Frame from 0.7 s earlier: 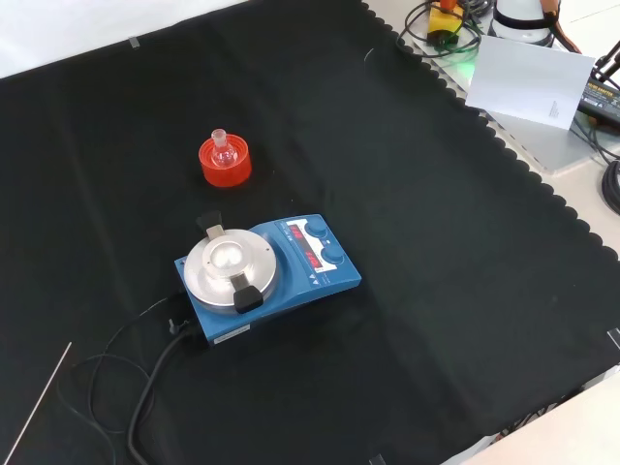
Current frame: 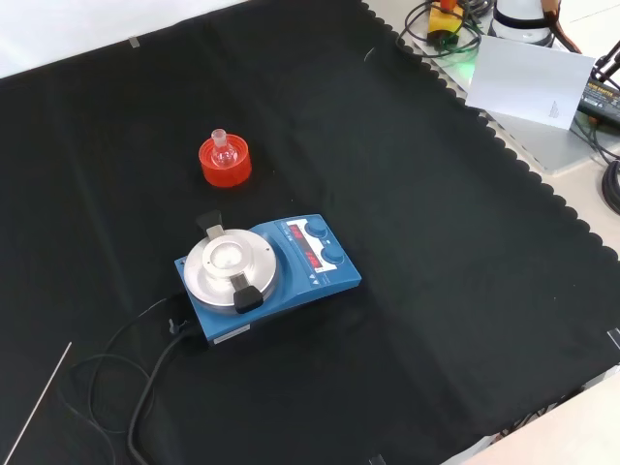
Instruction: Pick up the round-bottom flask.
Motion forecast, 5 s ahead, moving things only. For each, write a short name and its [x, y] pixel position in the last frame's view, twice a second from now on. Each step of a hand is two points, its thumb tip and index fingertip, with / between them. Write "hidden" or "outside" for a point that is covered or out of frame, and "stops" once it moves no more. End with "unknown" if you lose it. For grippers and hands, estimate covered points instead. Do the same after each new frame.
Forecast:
five-fingered robot hand: outside outside outside outside outside [239, 103]/[191, 91] [233, 106]/[187, 96] [229, 113]/[184, 104] [229, 121]/[184, 113] [226, 128]/[183, 121] [223, 132]/[183, 126]

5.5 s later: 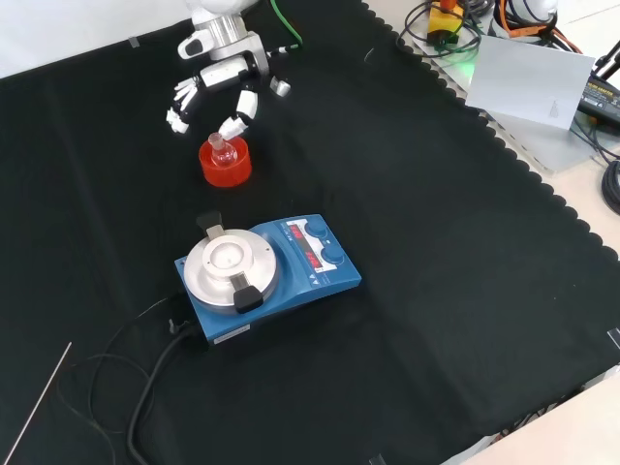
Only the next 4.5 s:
round-bottom glass flask: [222, 152] [222, 152] [222, 152] [222, 152] [221, 152] [221, 152] [221, 152] [222, 153] [217, 142] [211, 132]
five-fingered robot hand: [223, 135]/[182, 130] [230, 134]/[189, 130] [232, 139]/[194, 138] [228, 144]/[196, 141] [227, 146]/[198, 143] [227, 147]/[200, 144] [227, 148]/[203, 146] [227, 150]/[206, 148] [224, 141]/[204, 135] [222, 132]/[201, 122]

